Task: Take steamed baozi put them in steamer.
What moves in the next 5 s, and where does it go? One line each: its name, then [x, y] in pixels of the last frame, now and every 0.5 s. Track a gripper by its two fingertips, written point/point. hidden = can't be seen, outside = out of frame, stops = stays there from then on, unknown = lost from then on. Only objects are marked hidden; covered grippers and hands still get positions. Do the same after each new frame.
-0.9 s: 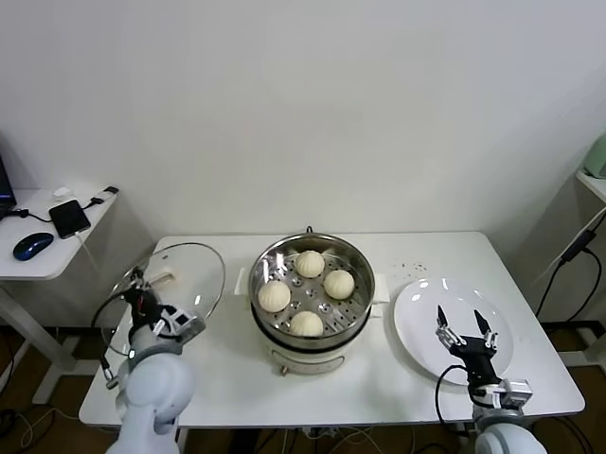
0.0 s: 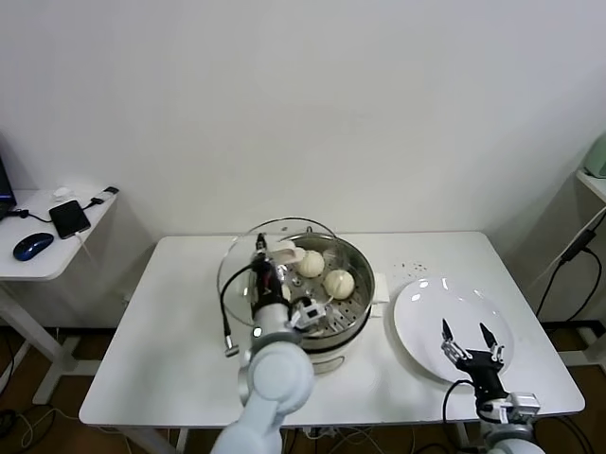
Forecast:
glass lid with white handle: [279, 273] [309, 276] [313, 280] [312, 283] stops
robot's left gripper: [255, 236]/[257, 239] [294, 235]/[295, 238] [298, 240]/[299, 243] [297, 248]/[298, 251] [296, 249]/[296, 252] [297, 249]/[298, 252] [301, 250]/[301, 253] [305, 251]/[306, 256] [312, 246]/[316, 269] [301, 247]/[310, 277] [254, 247]/[270, 276]

